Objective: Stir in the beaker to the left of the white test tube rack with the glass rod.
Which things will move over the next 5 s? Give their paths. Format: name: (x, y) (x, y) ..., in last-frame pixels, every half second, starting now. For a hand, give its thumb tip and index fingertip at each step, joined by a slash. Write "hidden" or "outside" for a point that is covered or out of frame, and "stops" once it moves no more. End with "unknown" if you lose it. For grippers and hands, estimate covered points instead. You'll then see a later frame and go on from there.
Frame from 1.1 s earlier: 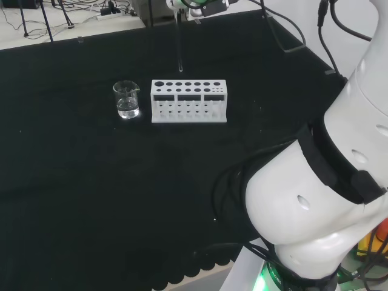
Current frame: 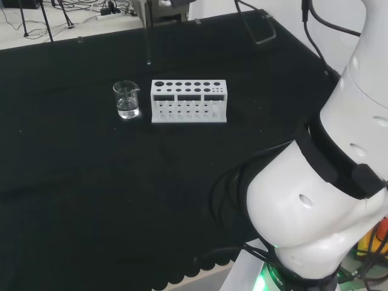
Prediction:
glass rod: (145, 28) (124, 34) (105, 41) (115, 52) (120, 64) (121, 76) (119, 76) (127, 73) (124, 79) (121, 77) (119, 76)
five-fingered robot hand: outside (123, 2)/(119, 5) (105, 8)/(101, 13) (113, 18)/(109, 23) (118, 30)/(115, 34) (119, 43)/(116, 48) (116, 44)/(113, 49) (126, 41)/(123, 46) (124, 47)/(121, 52) (120, 46)/(117, 50) (117, 45)/(114, 49)

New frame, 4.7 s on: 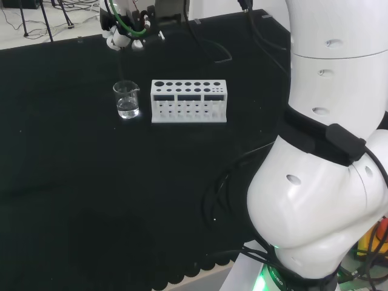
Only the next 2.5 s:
robot's hand: (121, 40) (127, 44) (114, 41) (130, 42) (122, 46) (122, 40)

